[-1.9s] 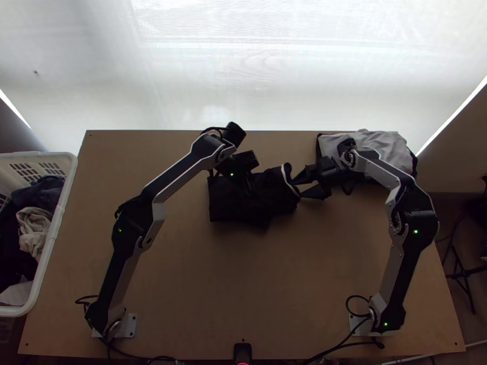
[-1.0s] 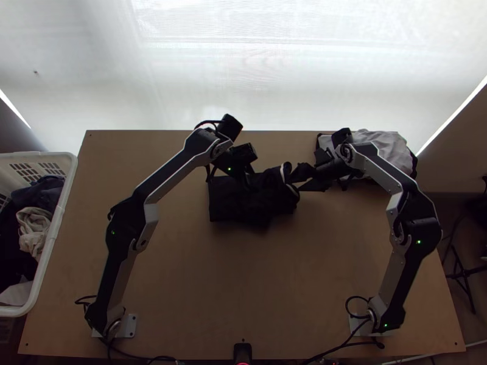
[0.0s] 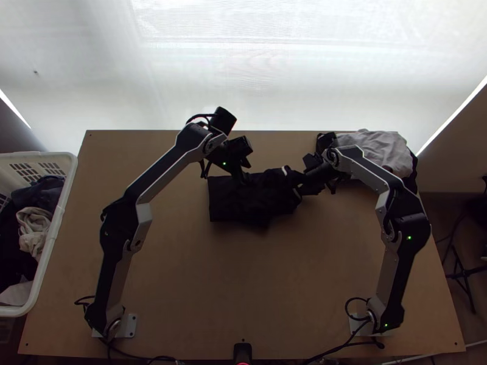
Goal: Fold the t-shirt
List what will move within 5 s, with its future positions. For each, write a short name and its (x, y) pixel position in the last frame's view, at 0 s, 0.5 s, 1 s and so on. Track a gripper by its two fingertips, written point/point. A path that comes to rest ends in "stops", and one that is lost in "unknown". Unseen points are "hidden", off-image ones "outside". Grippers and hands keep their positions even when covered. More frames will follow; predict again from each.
black t-shirt with white trim: (254, 195) (253, 195) (268, 185) (305, 160) (342, 135) (364, 124) (361, 132) (359, 137) (367, 141) (373, 146) (374, 148)
robot's left gripper: (249, 169)/(256, 188) (246, 164)/(253, 184) (240, 154)/(248, 174) (232, 147)/(241, 167) (230, 147)/(240, 167) (230, 148)/(239, 167) (231, 147)/(240, 166) (230, 146)/(240, 165) (232, 146)/(241, 166) stops
robot's right gripper: (276, 190)/(293, 195) (263, 193)/(276, 199) (273, 183)/(276, 184) (299, 146)/(303, 146) (343, 120)/(347, 121) (373, 121)/(376, 122) (368, 128)/(370, 130) (366, 130)/(368, 131) (381, 138)/(383, 139) (387, 148)/(391, 150) (388, 146)/(405, 154)

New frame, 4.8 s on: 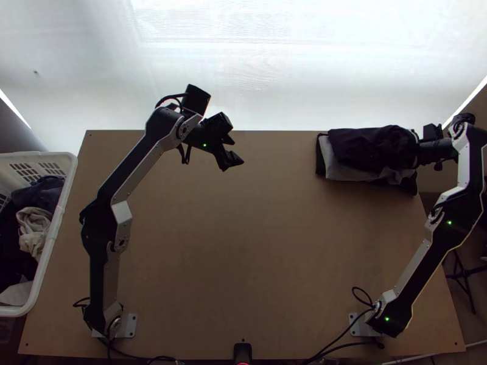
robot's left gripper: (234, 145)/(243, 165) (235, 144)/(244, 165) (235, 142)/(245, 162) (228, 137)/(240, 157) (225, 135)/(237, 154) (217, 131)/(230, 151) (186, 106)/(205, 124) (83, 96)/(120, 104) (59, 175)/(97, 177) (79, 203)/(115, 207) (106, 211)/(136, 219)
robot's right gripper: (384, 149)/(399, 157) (404, 143)/(427, 149) (398, 104)/(427, 104) (368, 138)/(392, 139) (372, 128)/(398, 130) (340, 138)/(366, 137) (331, 133)/(358, 130) (363, 91)/(403, 86) (377, 168)/(419, 162) (365, 208)/(400, 203) (342, 224)/(373, 218)

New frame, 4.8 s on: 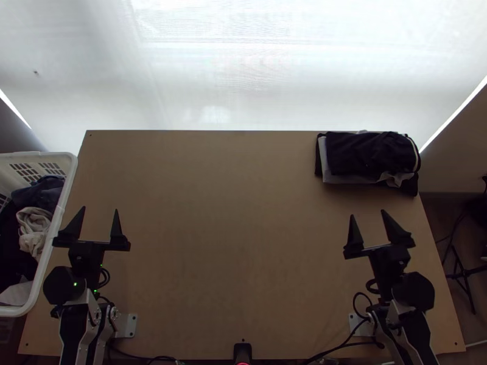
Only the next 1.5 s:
robot's left gripper: (88, 206)/(121, 210) (122, 221)/(149, 234) (131, 227)/(155, 243) (116, 226)/(144, 233)
robot's right gripper: (348, 215)/(381, 209) (344, 227)/(374, 222) (347, 227)/(378, 223) (347, 227)/(378, 223)

